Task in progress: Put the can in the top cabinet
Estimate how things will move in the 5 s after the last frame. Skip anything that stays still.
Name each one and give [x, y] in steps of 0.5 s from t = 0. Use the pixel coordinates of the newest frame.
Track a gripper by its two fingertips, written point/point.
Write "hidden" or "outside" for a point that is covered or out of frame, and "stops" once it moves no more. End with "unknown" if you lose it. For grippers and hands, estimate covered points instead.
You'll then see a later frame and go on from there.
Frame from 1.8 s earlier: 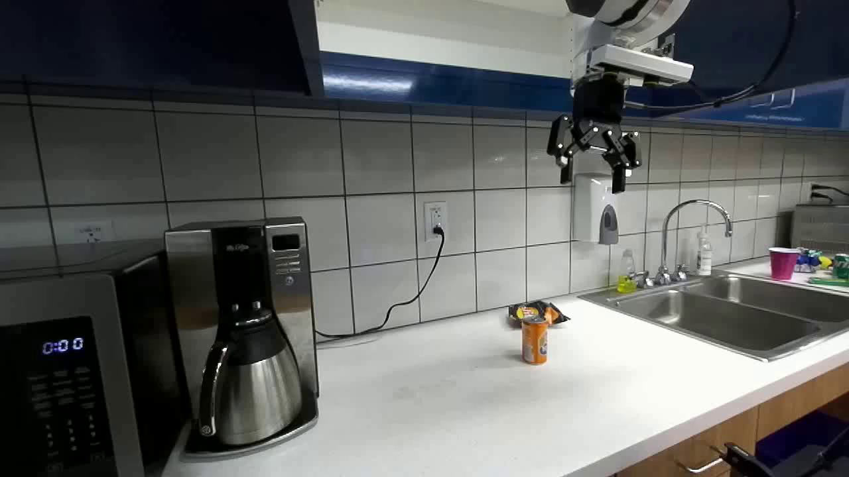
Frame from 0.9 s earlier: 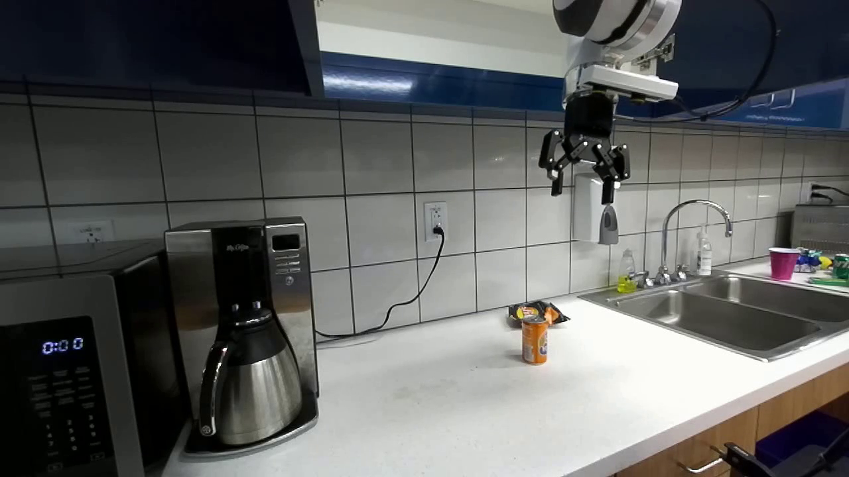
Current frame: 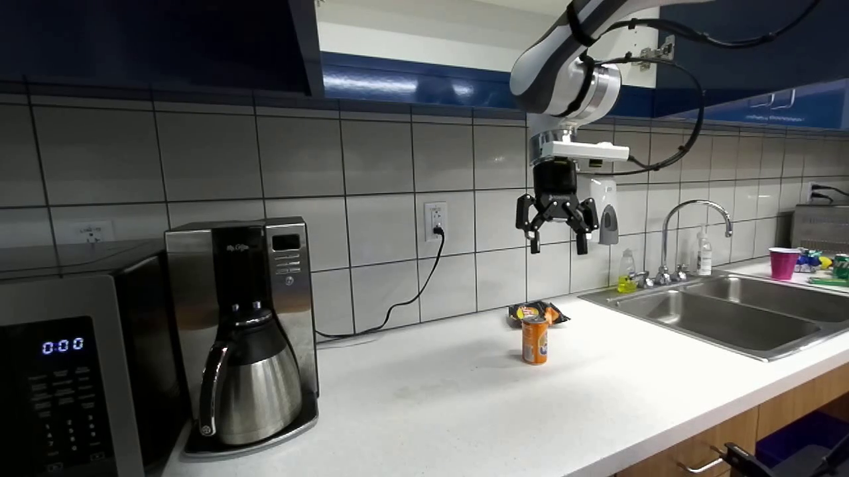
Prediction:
gripper: [581, 255]/[539, 254] [574, 264]/[533, 265] [579, 292]/[540, 297] [585, 318]/[547, 325] [582, 339]/[545, 347] [569, 351]/[534, 358] [560, 343]/[527, 350] [556, 339]/[524, 347] [554, 337]/[522, 345] [552, 337]/[520, 345] [544, 341]/[524, 347]

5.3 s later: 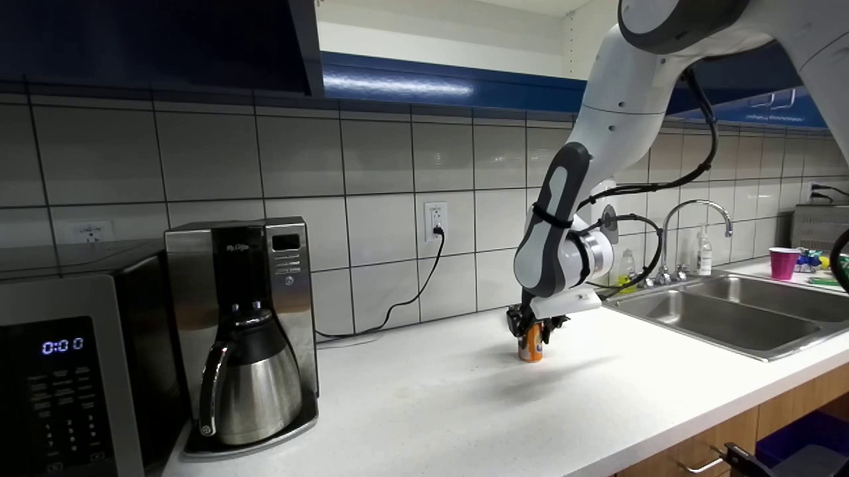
orange soda can: [531, 339] [530, 338] [529, 337] [524, 327] [520, 317] [522, 304] [524, 286] [528, 257] [534, 224] [533, 184] [531, 140]
gripper: [544, 341]/[524, 346] [543, 341]/[523, 346] [543, 341]/[523, 346] [534, 332]/[514, 337] [532, 320]/[511, 325] [536, 307]/[514, 312] [537, 290]/[514, 294] [543, 262]/[519, 265] [551, 232]/[525, 235] [550, 189]/[522, 191] [548, 145]/[520, 145]

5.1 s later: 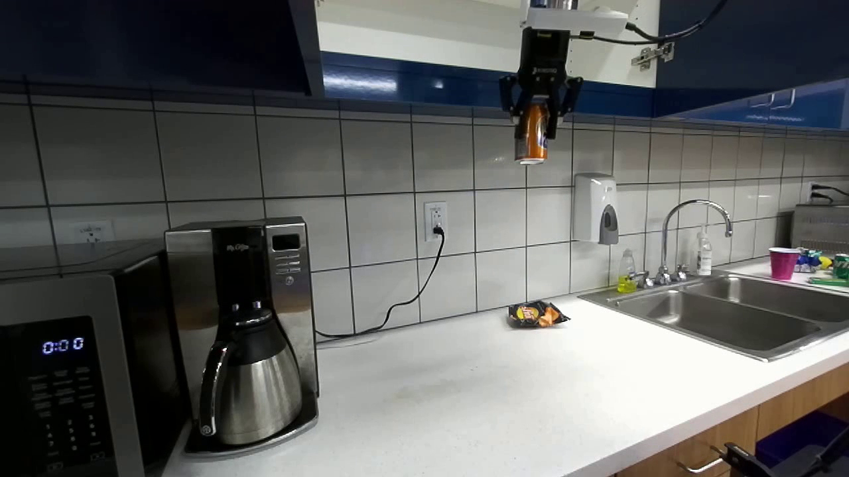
orange soda can: [531, 134] [530, 96] [525, 68] [516, 46] [510, 31] [504, 27] [500, 34] [501, 41] [502, 45] stops
gripper: [549, 139]/[521, 139] [549, 101]/[520, 100] [543, 72]/[514, 71] [533, 50]/[504, 47] [527, 36]/[499, 33] [521, 30]/[493, 27] [515, 40]/[488, 38] [516, 46]/[489, 45] [517, 50]/[491, 49] [521, 53]/[488, 52] [527, 55]/[486, 55]

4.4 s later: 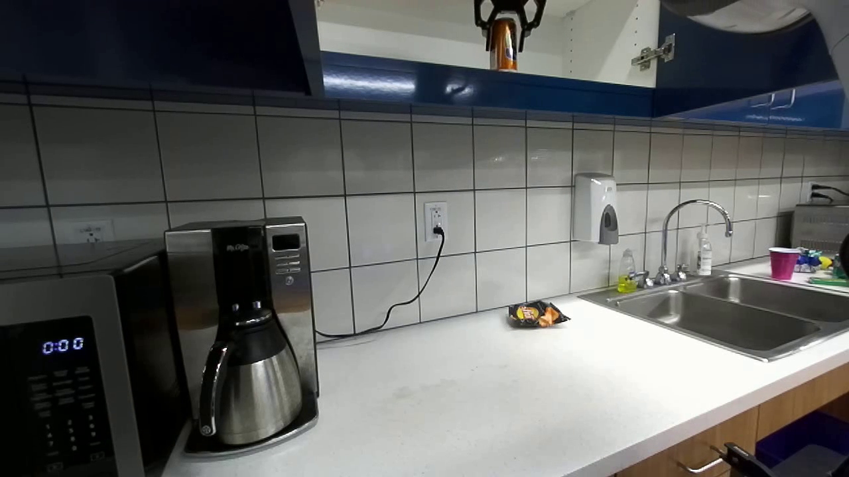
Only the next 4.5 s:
gripper: [519, 52]/[490, 51] [527, 54]/[486, 54] [529, 48]/[487, 47] [539, 31]/[495, 30] [556, 11]/[509, 9] outside [582, 14]/[530, 11] [590, 52]/[540, 48] [602, 120]/[553, 118] [609, 180]/[561, 180]

